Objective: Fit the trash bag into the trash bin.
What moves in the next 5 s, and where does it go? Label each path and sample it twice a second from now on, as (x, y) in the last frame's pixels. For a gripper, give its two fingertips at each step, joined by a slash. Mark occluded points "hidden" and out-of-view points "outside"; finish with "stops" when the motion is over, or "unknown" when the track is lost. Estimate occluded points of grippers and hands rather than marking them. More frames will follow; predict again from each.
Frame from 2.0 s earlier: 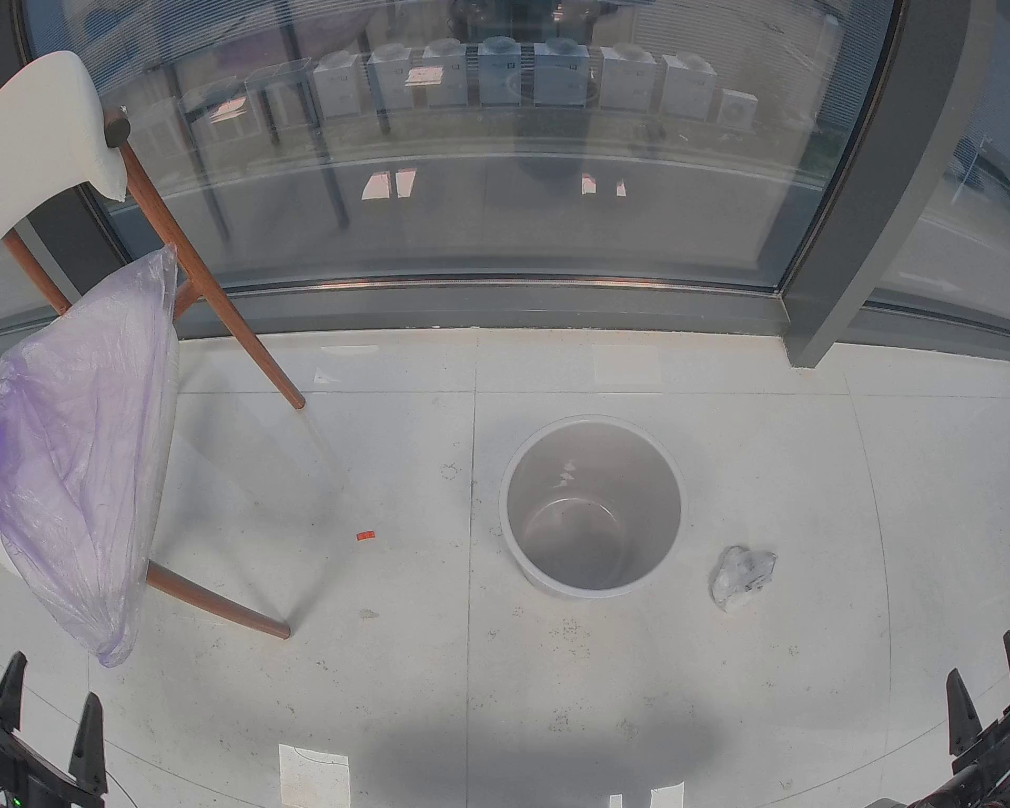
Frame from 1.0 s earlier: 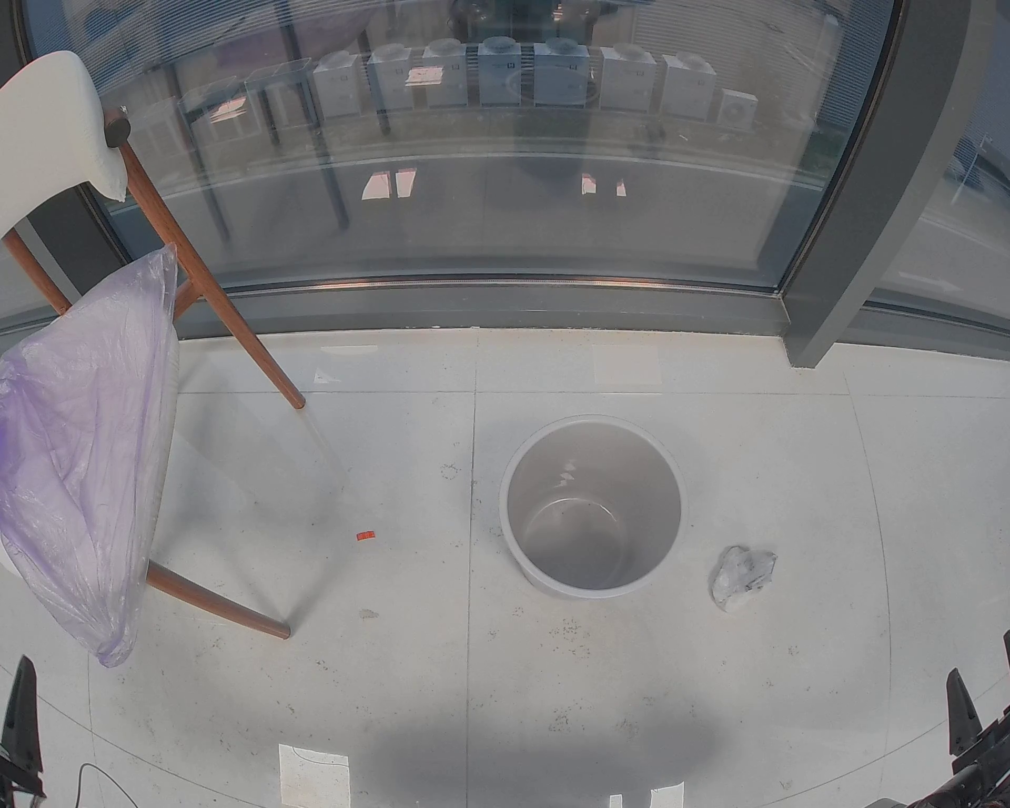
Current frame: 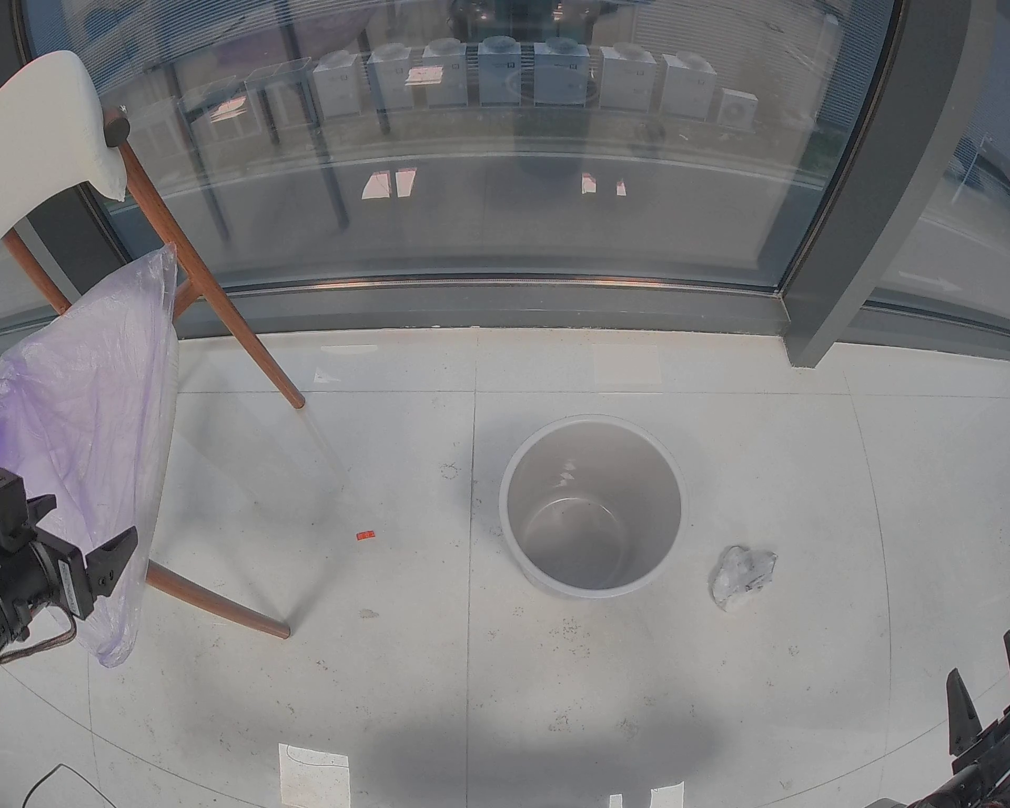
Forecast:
purple translucent trash bag: (85, 448) (85, 448) (85, 448) (85, 448) (90, 450) (98, 441) (98, 413) (98, 384) (121, 379) (208, 410) (336, 406)
robot's left gripper: (57, 502)/(133, 533) (69, 489)/(144, 520) (80, 493)/(155, 523) (96, 466)/(169, 497) (109, 457)/(179, 496) (138, 455)/(142, 457) (101, 409)/(105, 411) (89, 333)/(92, 330) (99, 283)/(96, 280) (162, 235)/(158, 233) (336, 161)/(336, 157)

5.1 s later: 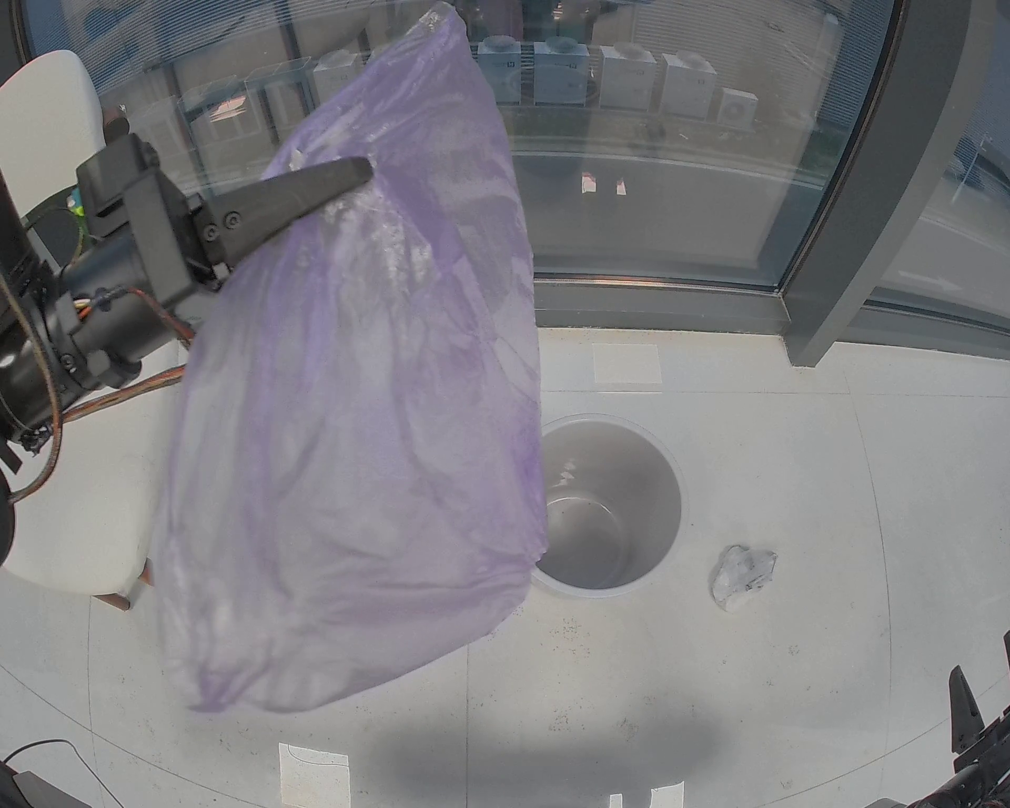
purple translucent trash bag: (363, 402) (425, 410) (487, 417) (531, 424) (503, 432) (500, 466) (504, 480) (513, 484) (527, 487) (540, 492) (545, 493)
robot's left gripper: (366, 174)/(367, 170) (480, 255)/(483, 253) (517, 330)/(521, 328) (550, 365)/(554, 363) (540, 410)/(543, 409) (534, 480)/(538, 479) (536, 532)/(540, 531) (488, 452)/(491, 450) (496, 439)/(500, 438) (527, 452)/(531, 453) (538, 443)/(543, 444)
robot's right gripper: (957, 668)/(1006, 638) (957, 668)/(1006, 638) (957, 668)/(1006, 638) (957, 668)/(1006, 638) (955, 670)/(1006, 639) (956, 669)/(1006, 638) (956, 669)/(1006, 638) (963, 663)/outside (971, 567)/(1001, 546) (777, 457)/(829, 484) (608, 365)/(680, 412)

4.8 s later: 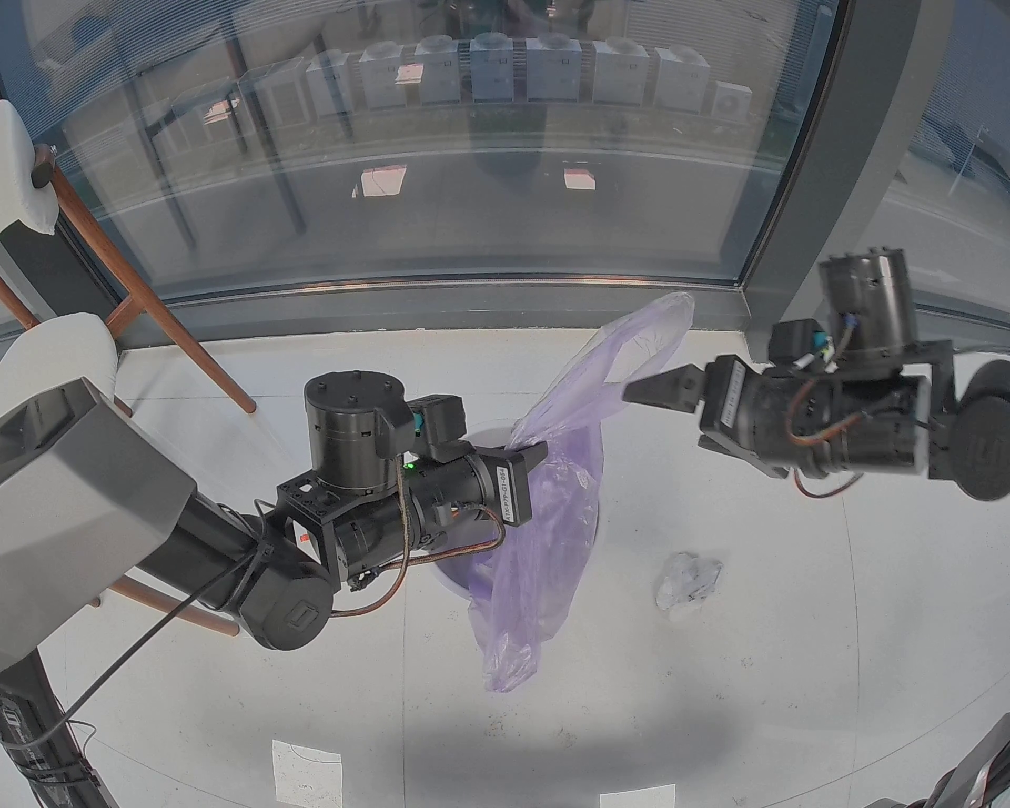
purple translucent trash bag: (548, 496) (541, 489) (543, 491) (548, 492) (552, 490) (550, 490) (546, 487) (530, 478) (514, 468) (507, 457) (501, 472)
robot's left gripper: (537, 448)/(542, 448) (538, 439)/(543, 440) (539, 445)/(544, 446) (512, 440)/(565, 437) (455, 452)/(529, 420) (445, 505)/(521, 479) (421, 507)/(496, 479) (447, 519)/(523, 496) (442, 474)/(446, 472) (433, 406)/(436, 404) (423, 454)/(426, 453)
robot's right gripper: (628, 395)/(702, 441) (622, 357)/(689, 403) (605, 391)/(630, 406) (613, 385)/(616, 386) (617, 395)/(620, 397) (618, 396)/(621, 398) (617, 397)/(620, 399) (616, 398)/(619, 400) (615, 399)/(618, 401) (595, 363)/(598, 365) (609, 470)/(612, 471)

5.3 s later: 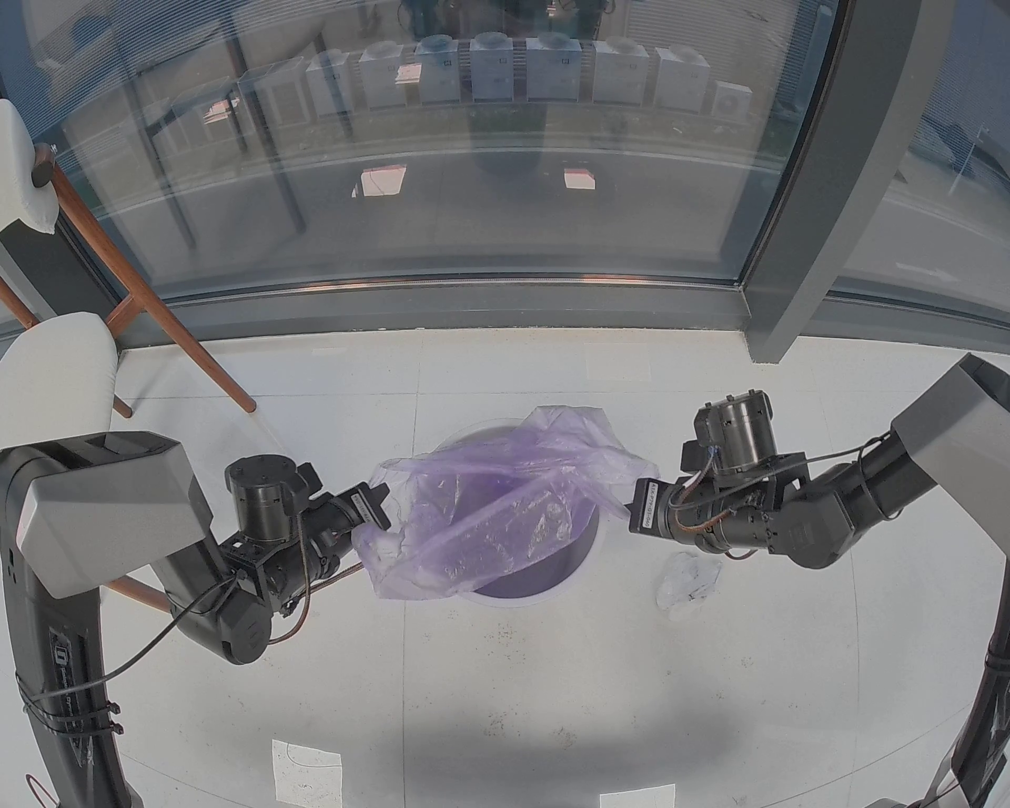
purple translucent trash bag: (496, 505) (499, 499) (505, 485) (478, 516) (477, 556) (506, 515) (516, 494) (519, 481) (519, 499) (512, 500) (510, 499)
robot's left gripper: (382, 491)/(384, 490) (352, 454)/(355, 453) (401, 417)/(404, 415) (392, 454)/(395, 454) (338, 479)/(341, 479) (377, 428)/(380, 427) (409, 361)/(412, 360) (429, 393)/(432, 392) (411, 430)/(414, 430) (366, 452)/(368, 453) (361, 458)/(364, 458)
robot's right gripper: (625, 513)/(628, 514) (667, 491)/(669, 492) (629, 437)/(632, 438) (540, 529)/(543, 529) (532, 583)/(535, 584) (607, 503)/(610, 503) (614, 414)/(616, 415) (623, 404)/(626, 404) (630, 469)/(632, 470) (650, 478)/(652, 479) (620, 460)/(664, 477)

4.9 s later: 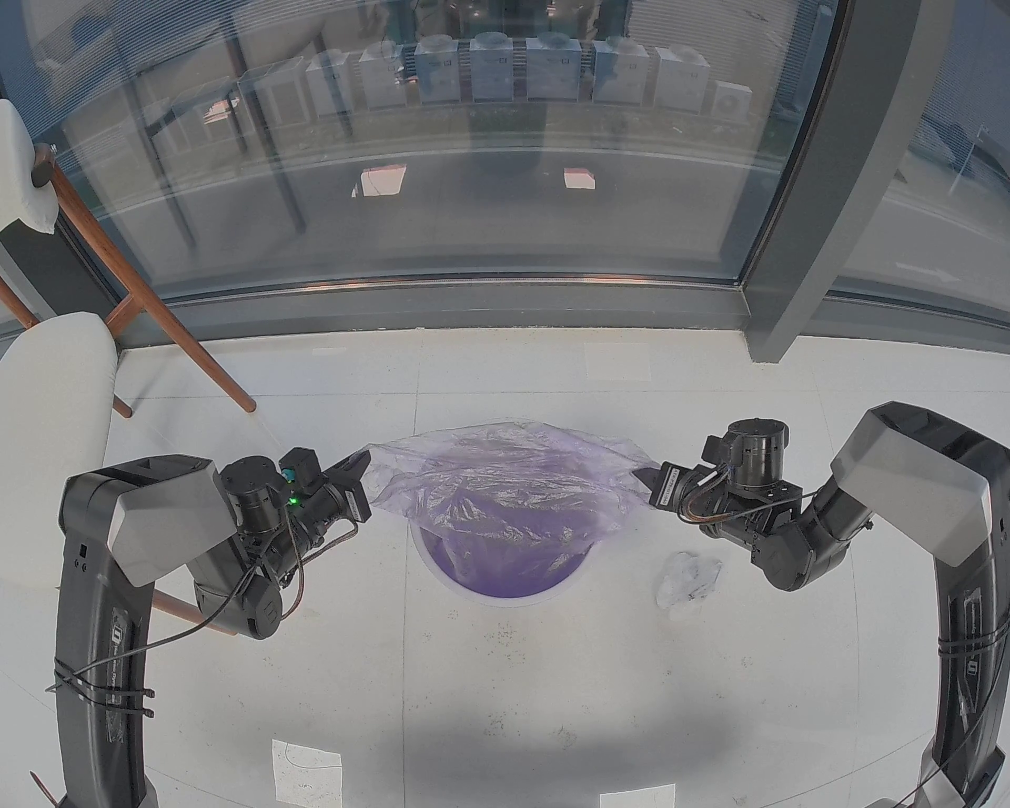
purple translucent trash bag: (510, 499) (511, 499) (511, 499) (511, 500) (511, 500) (511, 500) (513, 500) (515, 502) (517, 508) (517, 513) (521, 523)
robot's left gripper: (362, 455)/(365, 456) (332, 482)/(388, 481) (305, 487)/(344, 449) (375, 506)/(414, 438) (439, 469)/(481, 394) (405, 470)/(457, 393) (414, 502)/(470, 426) (454, 518)/(459, 511) (433, 601)/(436, 598) (445, 610)/(448, 608) (433, 630)/(437, 628)
robot's right gripper: (636, 469)/(662, 477) (613, 459)/(666, 491) (627, 468)/(682, 499) (622, 479)/(679, 510) (608, 490)/(668, 518) (606, 494)/(665, 521) (604, 501)/(664, 528) (613, 500)/(672, 527) (627, 490)/(685, 518) (553, 504)/(616, 535) (591, 570)/(594, 572)

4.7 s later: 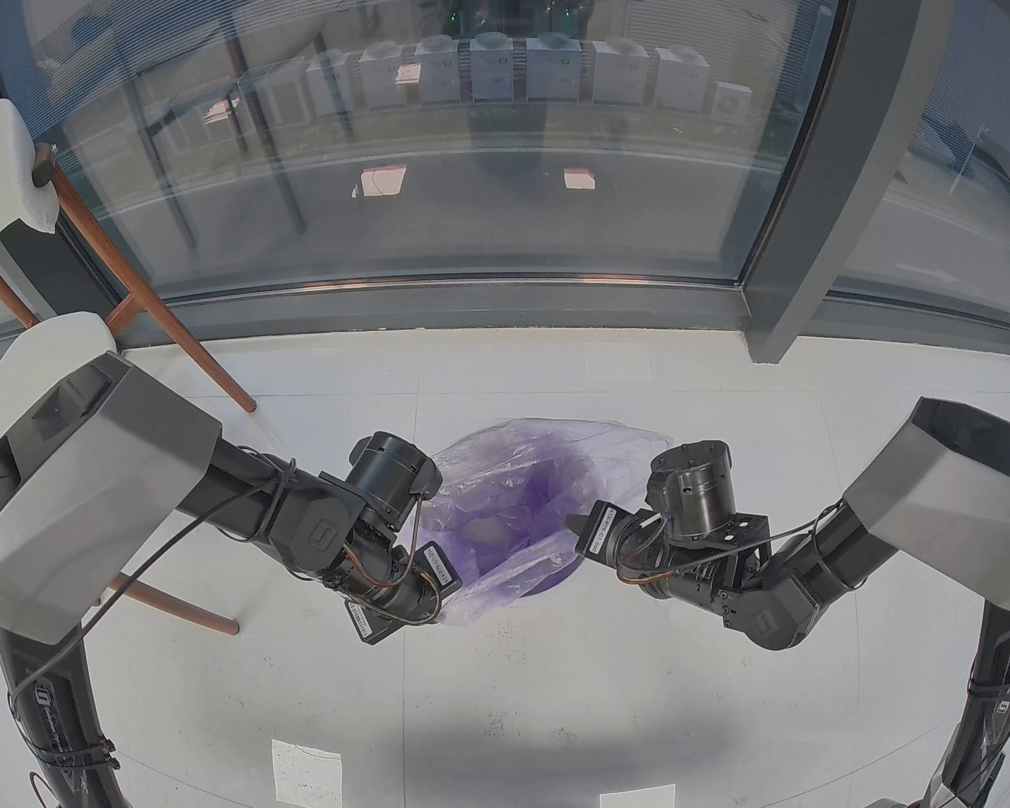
purple translucent trash bag: (516, 514) (524, 529) (523, 530) (522, 532) (526, 538) (548, 567) (582, 595) (533, 596) (530, 617) (566, 650) (592, 671)
robot's left gripper: (439, 619)/(442, 616) (438, 631)/(441, 629) (443, 645)/(447, 643) (406, 651)/(480, 619) (376, 600)/(458, 557) (370, 574)/(449, 530) (421, 551)/(490, 495) (410, 569)/(485, 519) (423, 573)/(502, 531) (458, 648)/(528, 595) (547, 650)/(614, 592)
robot's right gripper: (570, 521)/(594, 533) (592, 600)/(595, 601) (609, 599)/(612, 600) (587, 579)/(646, 601) (599, 541)/(665, 571) (572, 526)/(639, 560) (572, 543)/(638, 576) (569, 554)/(636, 585) (564, 562)/(632, 592) (557, 565)/(626, 595) (562, 571)/(630, 601)

